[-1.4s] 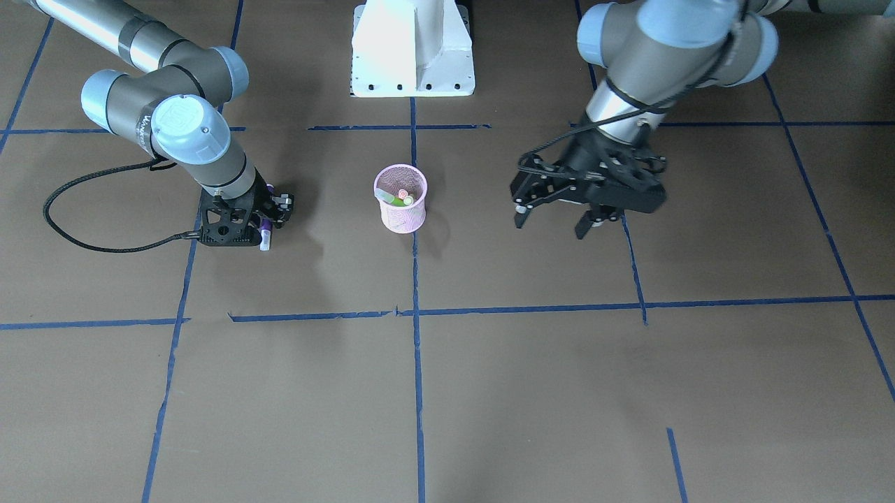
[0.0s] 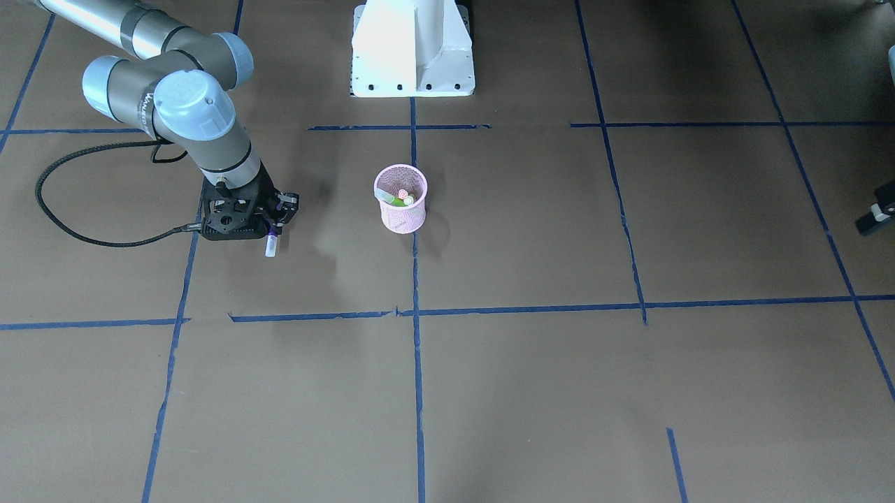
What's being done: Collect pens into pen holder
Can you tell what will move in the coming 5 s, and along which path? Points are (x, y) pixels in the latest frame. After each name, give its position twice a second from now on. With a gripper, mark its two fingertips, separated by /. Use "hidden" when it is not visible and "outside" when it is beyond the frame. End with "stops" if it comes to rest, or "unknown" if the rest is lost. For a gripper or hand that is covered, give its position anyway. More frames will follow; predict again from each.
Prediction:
purple highlighter pen: (273, 238) (283, 227) (293, 217) (308, 205) (343, 187) (377, 169) (398, 164) (404, 175) (409, 187) stops
robot's left gripper: outside/(857, 230) outside outside outside stops
robot's right gripper: (279, 231)/(270, 231) (281, 227)/(272, 228) (282, 216)/(271, 218) (323, 208)/(312, 210) (378, 181)/(367, 183) (397, 170)/(387, 172) (405, 178)/(395, 180) (409, 182)/(399, 184) (427, 173)/(386, 181) (434, 164)/(378, 180) (344, 208)/(279, 223)

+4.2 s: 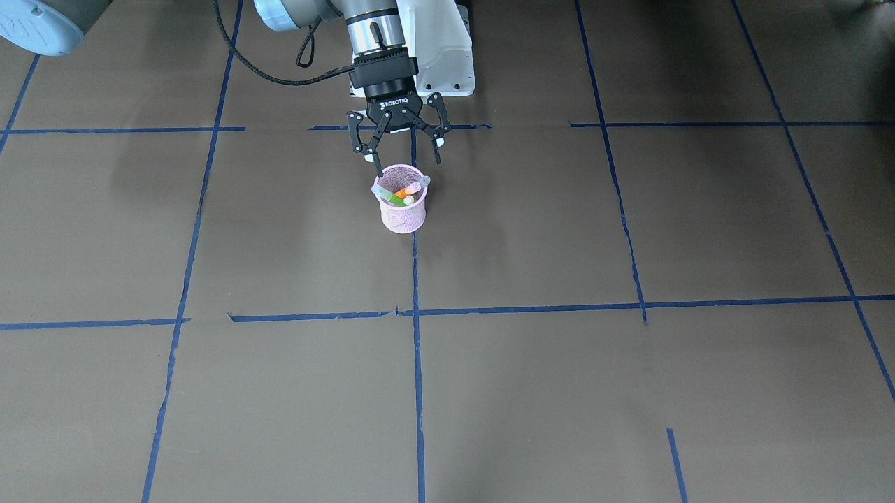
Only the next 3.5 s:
robot's right gripper: (434, 168)/(386, 179) (421, 173)/(362, 189) (298, 220)/(231, 234) (161, 255)/(92, 268) outside outside outside outside

